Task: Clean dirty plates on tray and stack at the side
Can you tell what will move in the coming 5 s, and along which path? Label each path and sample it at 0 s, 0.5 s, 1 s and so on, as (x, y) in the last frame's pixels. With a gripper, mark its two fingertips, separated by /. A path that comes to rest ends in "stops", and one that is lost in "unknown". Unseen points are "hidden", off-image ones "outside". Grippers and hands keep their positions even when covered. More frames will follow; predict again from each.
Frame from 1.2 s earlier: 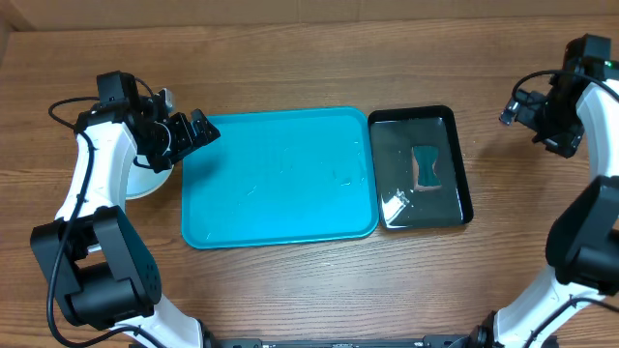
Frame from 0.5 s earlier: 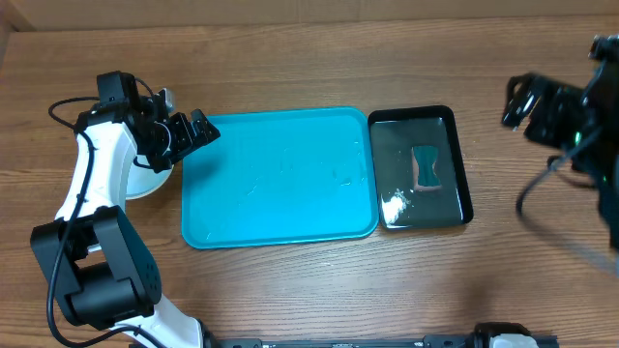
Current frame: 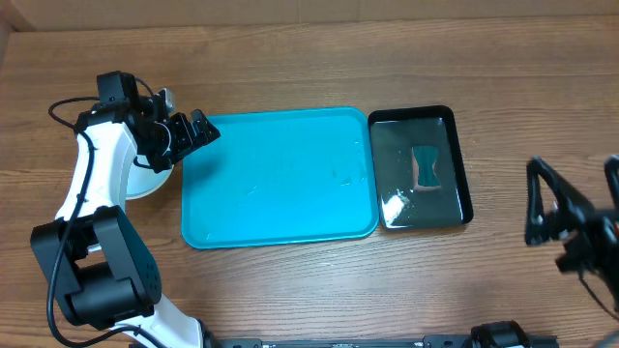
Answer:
robot's left gripper: (184, 154)/(218, 134) (184, 154)/(218, 134) (184, 154)/(218, 133) (185, 154)/(218, 133) (185, 154)/(218, 133) (185, 154)/(218, 133) (184, 154)/(218, 133) (185, 154)/(218, 133) (185, 155)/(219, 135) (199, 127)/(246, 120) (181, 118)/(237, 116)
robot's right gripper: (531, 162)/(605, 160) (552, 175)/outside (488, 202)/(558, 177) (453, 197)/(510, 178) (432, 204)/(480, 192) (434, 204)/(485, 192) stops

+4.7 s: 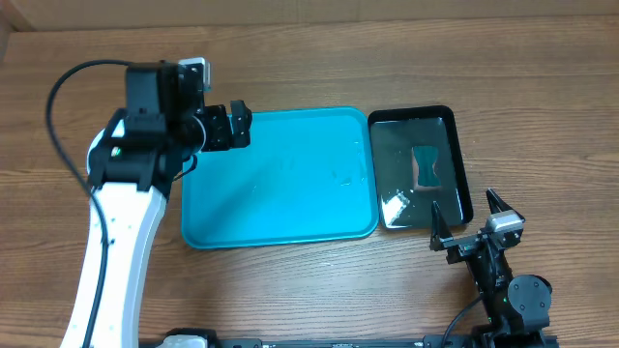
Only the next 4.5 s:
robot's left gripper: (197, 120)/(247, 115) (176, 145)/(233, 144) (174, 219)/(225, 215) (157, 188)/(215, 193) (163, 202)/(214, 197) (164, 207)/(215, 202) stops

